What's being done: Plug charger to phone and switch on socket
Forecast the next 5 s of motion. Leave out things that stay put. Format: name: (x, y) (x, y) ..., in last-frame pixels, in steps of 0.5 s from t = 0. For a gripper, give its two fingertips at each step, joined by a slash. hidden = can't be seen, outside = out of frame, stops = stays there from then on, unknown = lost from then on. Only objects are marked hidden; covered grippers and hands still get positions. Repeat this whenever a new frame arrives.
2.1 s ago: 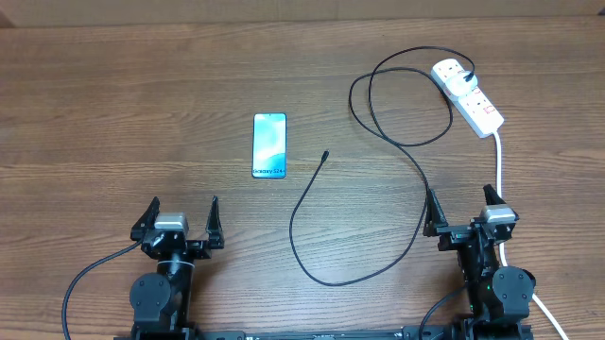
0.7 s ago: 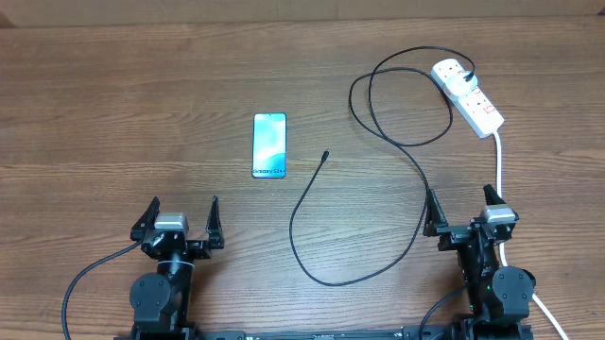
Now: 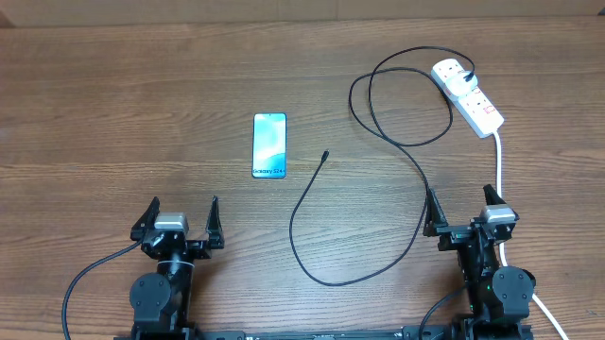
robot's left gripper: (159, 201)/(211, 200) (159, 201)/(211, 200) (166, 197)/(218, 202) (171, 198)/(234, 229) (178, 151)/(237, 185) (217, 118)/(268, 125) (242, 123)/(292, 126) (244, 115)/(291, 108) (245, 141)/(288, 139) (246, 142)/(287, 140) (250, 152)/(291, 150)

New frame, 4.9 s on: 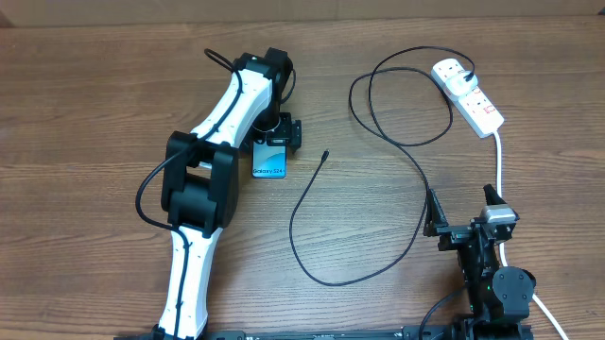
blue-screen smartphone: (269, 145) (269, 145) (269, 145) (269, 145) (269, 145) (269, 145) (268, 147) (274, 146) (286, 131) (291, 105) (296, 83)
robot's left gripper: (250, 151)/(291, 150) (250, 150)/(290, 148) (249, 149)/(289, 148) (248, 148)/(289, 148) (249, 148)/(288, 148) (252, 148)/(285, 148) (254, 149)/(283, 148) (257, 150)/(286, 148) (283, 142)/(307, 128) (294, 108)/(300, 81) (294, 97)/(295, 68)

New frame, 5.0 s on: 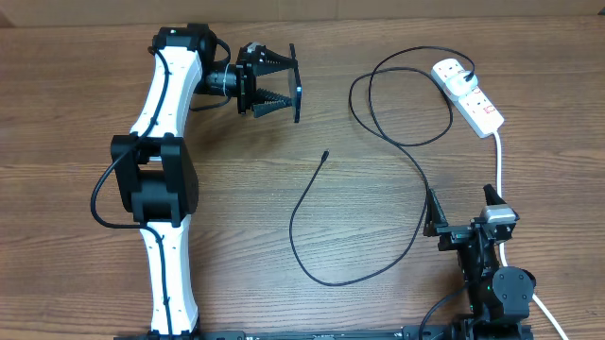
blue-screen smartphone: (296, 83) (296, 83) (296, 83) (310, 95) (323, 107) (346, 123) (348, 124) (350, 125) (354, 125) stops
robot's left gripper: (294, 97)/(295, 68) (295, 97)/(295, 68) (295, 97)/(295, 68) (306, 105)/(309, 76) (318, 121)/(329, 94) (337, 134)/(354, 111) (339, 135)/(357, 112) (342, 134)/(360, 110) (346, 136)/(364, 112) stops
robot's right gripper: (433, 190)/(485, 186) (438, 187)/(491, 184) (408, 222)/(446, 184) (401, 154)/(435, 136) (350, 163)/(388, 164) (343, 157)/(376, 167) (344, 144)/(376, 154) (355, 133)/(376, 141) (354, 134)/(372, 141) (359, 133)/(370, 138) (362, 134)/(368, 137)

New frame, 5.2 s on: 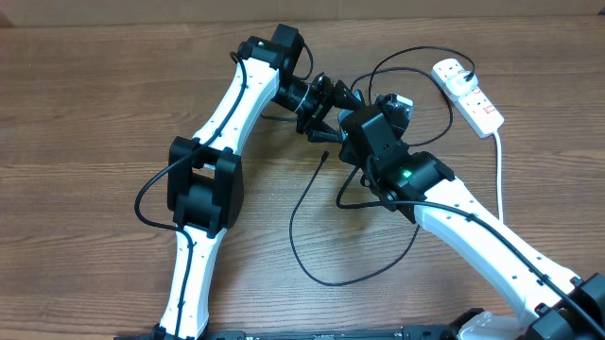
blue-screen smartphone: (356, 126) (364, 126) (365, 118) (356, 105) (347, 110) (341, 114) (337, 114) (337, 113) (331, 112) (306, 112) (271, 110)
robot's left gripper: (347, 137)/(365, 113) (346, 135)/(366, 110) (327, 122)/(345, 96) (325, 120)/(340, 93) (328, 117)/(337, 96) (329, 116)/(337, 97) (330, 114)/(336, 99) (331, 110)/(334, 103) (331, 107)/(331, 107) (296, 102)/(296, 102) (268, 75)/(268, 75)
robot's right gripper: (362, 135)/(367, 137) (363, 138)/(363, 138) (383, 123)/(383, 123) (353, 114)/(353, 114) (348, 115)/(348, 117) (341, 118)/(341, 120) (338, 118)/(337, 120) (338, 116)/(337, 121) (336, 100)/(334, 134) (345, 104)/(370, 138) (332, 131)/(367, 147)

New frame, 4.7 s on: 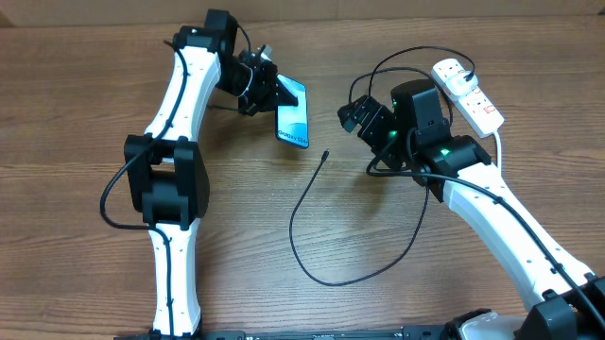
blue-screen smartphone: (292, 112) (256, 108) (227, 113) (217, 117) stops
robot's left gripper: (294, 103)/(294, 103) (249, 73)/(250, 73) (216, 98)/(216, 98) stops
robot's right gripper: (343, 114)/(375, 140) (332, 123)/(374, 137) (322, 107)/(364, 118) (321, 147)/(346, 155) (314, 150)/(337, 157) (318, 154)/(336, 159) (318, 158)/(335, 163) (322, 157)/(331, 160) stops

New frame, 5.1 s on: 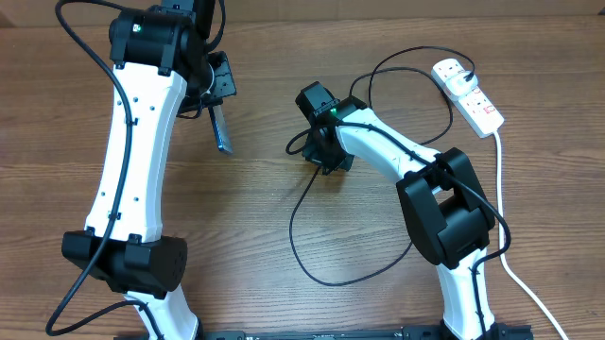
blue-screen smartphone: (217, 117) (217, 117) (217, 117) (229, 110) (251, 93) (263, 74) (275, 55) (273, 48) (268, 43) (264, 38) (266, 38)
black charger cable plug: hidden hidden hidden hidden hidden hidden (280, 123) (280, 117) (281, 112) (282, 108) (282, 105)
robot's left gripper: (212, 99)/(212, 99) (212, 99)/(212, 99) (212, 99)/(212, 99) (215, 99)/(216, 99) (255, 65)/(255, 65) (272, 52)/(272, 52) (279, 39)/(279, 39) (279, 26)/(279, 26) (265, 22)/(265, 21) stops
robot's right gripper: (324, 160)/(327, 161) (322, 161)/(327, 162) (323, 162)/(326, 163) (317, 165)/(317, 165) (315, 153)/(315, 153) (298, 161)/(298, 161) (284, 138)/(284, 138) (282, 131)/(282, 131) (286, 124)/(286, 124) stops

